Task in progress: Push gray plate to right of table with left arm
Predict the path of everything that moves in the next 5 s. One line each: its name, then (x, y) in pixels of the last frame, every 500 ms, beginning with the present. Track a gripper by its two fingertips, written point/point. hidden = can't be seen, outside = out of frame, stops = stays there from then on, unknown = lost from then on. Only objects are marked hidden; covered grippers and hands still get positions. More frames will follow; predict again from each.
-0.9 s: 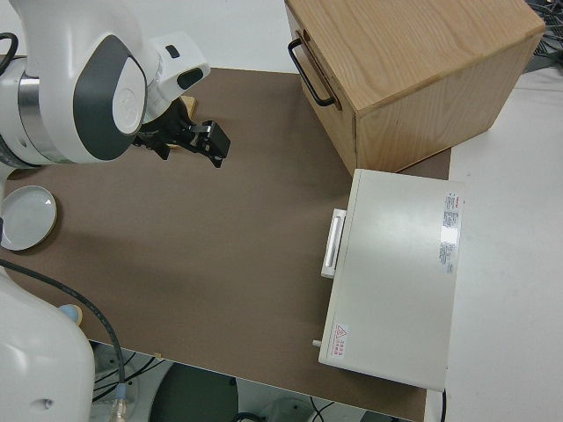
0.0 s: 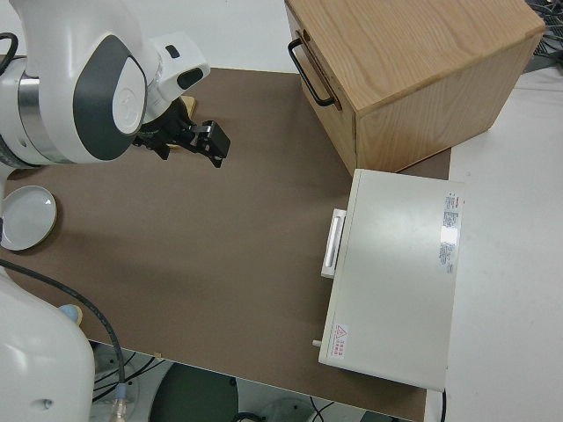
gray plate: (26, 217) (26, 217) (26, 217) (26, 217) (26, 217) (26, 217) (26, 217) (27, 219) (27, 223) (68, 234) (109, 244)

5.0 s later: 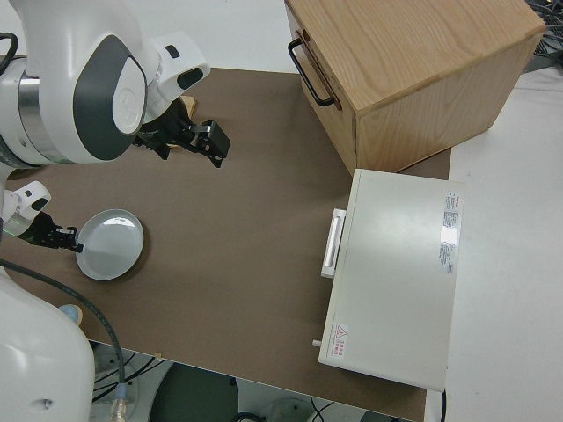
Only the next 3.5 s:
gray plate: (109, 244) (138, 247) (164, 248) (184, 249) stops
left gripper: (82, 246)/(80, 251) (109, 248)/(107, 253) (134, 249)/(132, 254) (147, 245)/(143, 249) (111, 221)/(97, 226) (75, 198)/(52, 203) (48, 180)/(18, 186) outside

